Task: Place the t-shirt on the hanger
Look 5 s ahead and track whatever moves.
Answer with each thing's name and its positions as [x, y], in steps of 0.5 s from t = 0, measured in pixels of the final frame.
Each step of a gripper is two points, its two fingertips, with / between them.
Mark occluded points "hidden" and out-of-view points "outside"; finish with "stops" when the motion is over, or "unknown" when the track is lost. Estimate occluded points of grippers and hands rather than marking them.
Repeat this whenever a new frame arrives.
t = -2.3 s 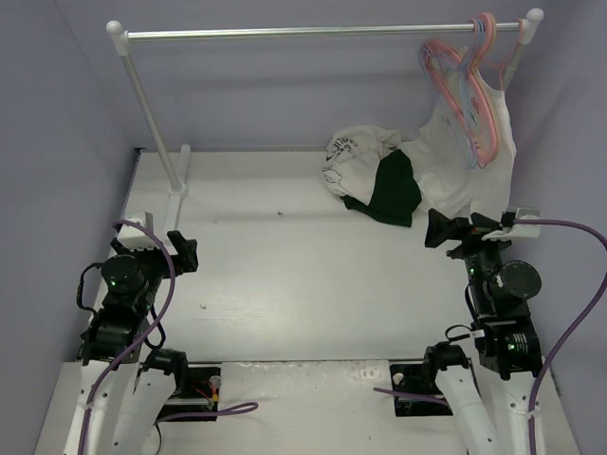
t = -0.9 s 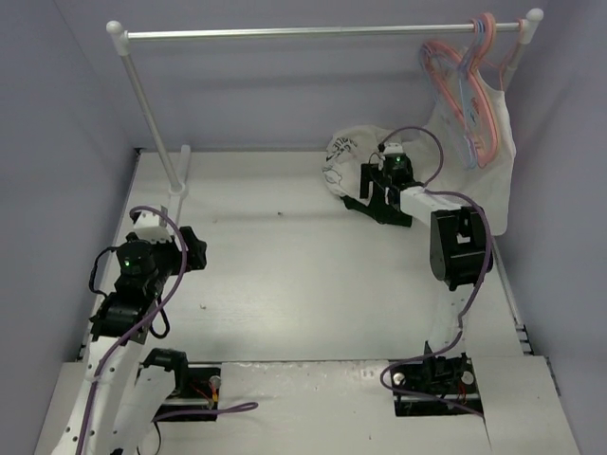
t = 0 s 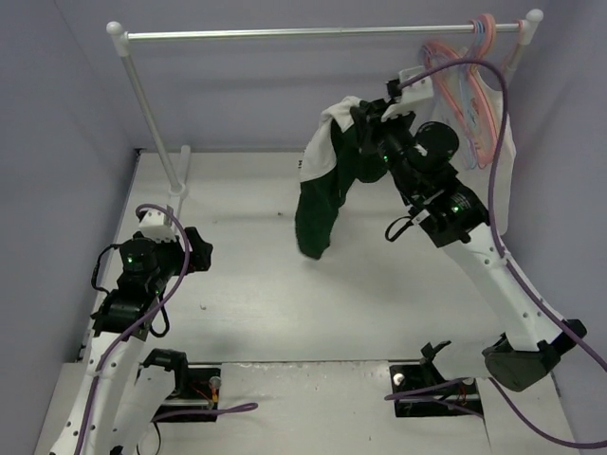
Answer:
white and green t-shirt: [333, 168] [324, 224] [315, 277] [315, 277] [315, 277] [315, 277] [310, 264] [287, 205] [289, 244] [290, 265] [290, 266]
robot's left gripper: [181, 246]/[210, 244] [203, 248]/[228, 249] [270, 263]/[290, 269] [295, 277]/[312, 283] [308, 278]/[308, 278] [303, 269]/[303, 269] [273, 243]/[273, 243] [185, 145]/[185, 145] [204, 242]/[204, 242] [195, 250]/[223, 246] [187, 241]/[214, 236]
robot's right gripper: [353, 107]/[354, 106] [342, 182]/[364, 178] [351, 211]/[368, 208] [346, 227]/[359, 224] [335, 237]/[347, 232] [322, 228]/[328, 224] [332, 203]/[333, 203] [377, 103]/[377, 103] [379, 209]/[379, 209] [366, 221]/[391, 214] [389, 139]/[403, 135]

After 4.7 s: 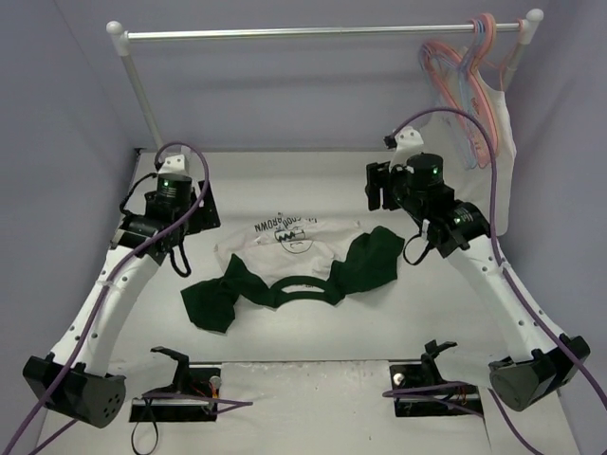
blue wire hanger: [453, 97] [453, 97] [453, 97] [453, 97] [453, 97] [454, 97] [455, 95] [451, 87] [407, 116] [359, 183] [345, 207]
robot's left gripper: [183, 221]/[212, 215] [186, 250]/[213, 247] [188, 249]/[215, 246] [190, 249]/[217, 246] [192, 249]/[218, 246] [192, 249]/[219, 247] [193, 250]/[220, 247] [194, 250]/[220, 247] [195, 249]/[221, 247] [201, 248]/[225, 245] [252, 276]/[270, 281]
robot's right gripper: [368, 188]/[391, 181] [426, 117]/[443, 115] [456, 117]/[471, 117] [458, 117]/[469, 118] [458, 117]/[468, 117] [461, 117]/[464, 117] [458, 115]/[459, 115] [468, 92]/[469, 92] [402, 135]/[402, 135] [367, 207]/[368, 207] [369, 219]/[369, 219]

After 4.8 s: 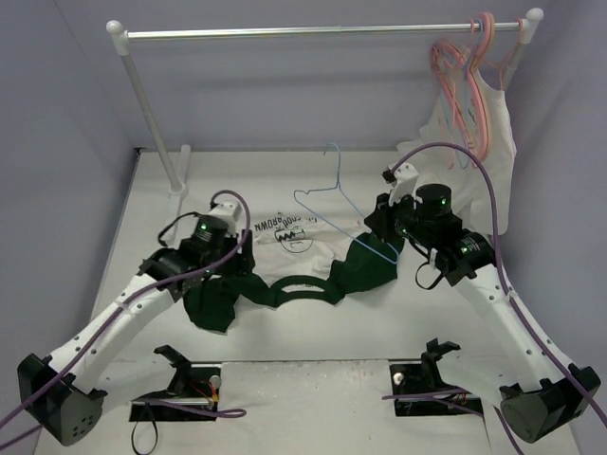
white and green t-shirt: [290, 266] [290, 266] [290, 266] [290, 266] [290, 266] [287, 265] [285, 263] [284, 262] [286, 255] [291, 247] [296, 251]
blue wire hanger: [343, 207] [347, 207] [350, 209] [351, 211] [350, 213] [339, 222] [328, 229] [321, 234] [320, 233] [318, 229] [313, 270]
robot's left gripper: [232, 260]/[253, 262] [259, 287]/[275, 291] [265, 294]/[279, 295] [267, 298]/[276, 299] [268, 283]/[270, 284] [249, 226]/[250, 227] [244, 218]/[245, 218] [247, 214]/[249, 214] [254, 211]/[255, 212] [259, 184]/[260, 185] [289, 219]/[290, 220]
robot's right gripper: [366, 219]/[366, 219] [371, 221]/[372, 221] [374, 224]/[374, 224] [374, 226]/[375, 226] [375, 227]/[375, 227] [367, 236]/[367, 236] [362, 244]/[362, 244] [357, 247]/[357, 246] [348, 246]/[348, 246] [340, 237]/[340, 236] [339, 237]/[339, 236]

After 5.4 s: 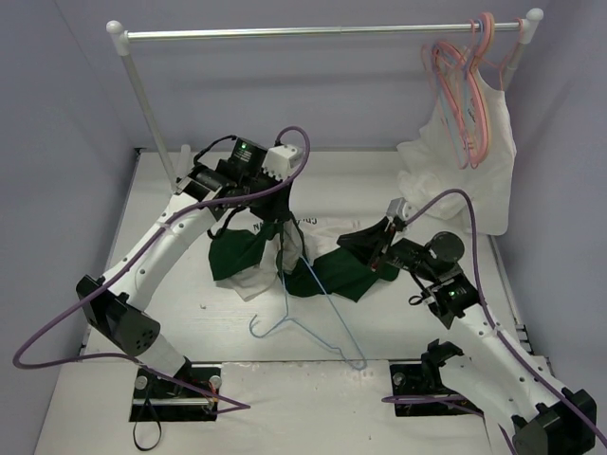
blue wire hanger: [311, 312] [313, 317] [313, 317] [313, 314] [314, 305] [313, 288] [315, 275] [317, 262] [316, 259] [315, 257] [316, 253]
robot's left gripper: [289, 217]/[290, 217] [280, 251]/[281, 251] [266, 246]/[267, 246] [260, 248]/[261, 248] [262, 246]/[263, 246] [266, 236]/[267, 236] [282, 230]/[283, 230] [303, 227]/[303, 228] [283, 220]/[301, 234] [254, 204]/[275, 220] [264, 217]/[276, 240]
robot's right gripper: [337, 240]/[338, 239] [300, 283]/[307, 269] [294, 326]/[301, 308] [295, 334]/[301, 321] [297, 325]/[297, 324] [296, 300]/[296, 299] [304, 279]/[304, 278] [308, 260]/[308, 259] [310, 256]/[310, 256] [310, 256]/[310, 255] [311, 250]/[311, 249]

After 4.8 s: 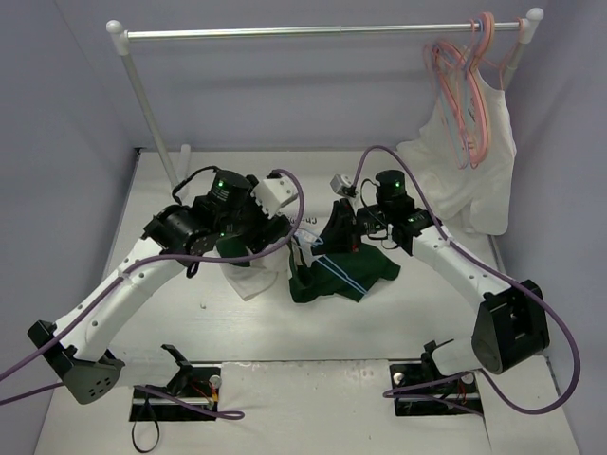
blue wire hanger: [316, 254] [317, 252] [318, 249] [319, 248] [316, 244] [314, 233] [313, 231] [310, 234] [306, 235] [299, 237] [278, 222]
robot's left gripper: [258, 213]/[274, 234] [272, 211]/[281, 235] [280, 212]/[286, 236] [287, 220]/[290, 236] [287, 241]/[288, 242] [285, 240]/[285, 241] [285, 233]/[286, 235] [287, 230]/[287, 231] [287, 229]/[288, 230] [291, 229]/[292, 231] [283, 214]/[284, 215]
robot's right gripper: [311, 251]/[311, 251] [311, 250]/[311, 250] [310, 247]/[310, 247] [310, 247]/[310, 247] [311, 240]/[311, 239] [310, 237]/[309, 232] [308, 229]/[308, 228] [307, 221]/[307, 221] [306, 219]/[306, 218] [293, 226]/[293, 225] [299, 208]/[308, 197]

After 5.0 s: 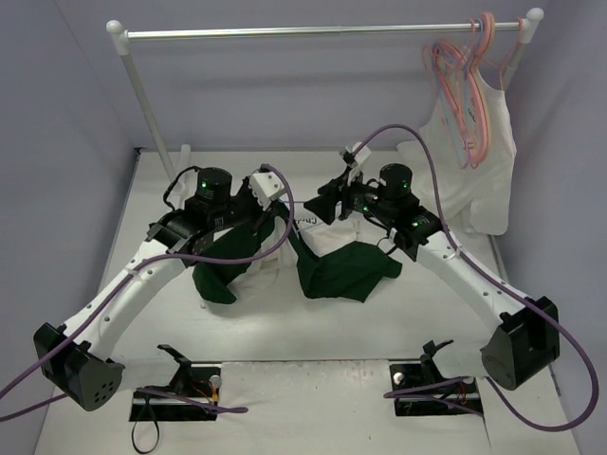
white and green t-shirt: [294, 255] [286, 256] [284, 265] [283, 266] [282, 266] [283, 267] [287, 262] [288, 248] [285, 220] [285, 236] [286, 252]
blue wire hanger: [275, 220] [263, 218] [257, 234] [258, 238] [259, 238] [260, 240] [265, 235] [270, 213] [277, 182] [282, 199] [276, 227]
robot's left gripper: [279, 208]/[280, 210] [258, 211]/[259, 212] [253, 224]/[254, 225] [254, 228]/[256, 229] [253, 226]/[254, 228] [254, 228]/[255, 229] [260, 237]/[261, 239] [262, 209]/[264, 210] [269, 179]/[270, 180] [277, 192]/[279, 193] [276, 221]/[277, 222]
robot's right gripper: [304, 203]/[315, 192] [332, 213]/[347, 214] [312, 249]/[327, 255] [299, 255]/[310, 260] [296, 272]/[298, 273] [320, 243]/[320, 244] [352, 215]/[352, 215] [333, 189]/[333, 188] [324, 142]/[325, 142] [287, 178]/[288, 177] [300, 210]/[300, 210]

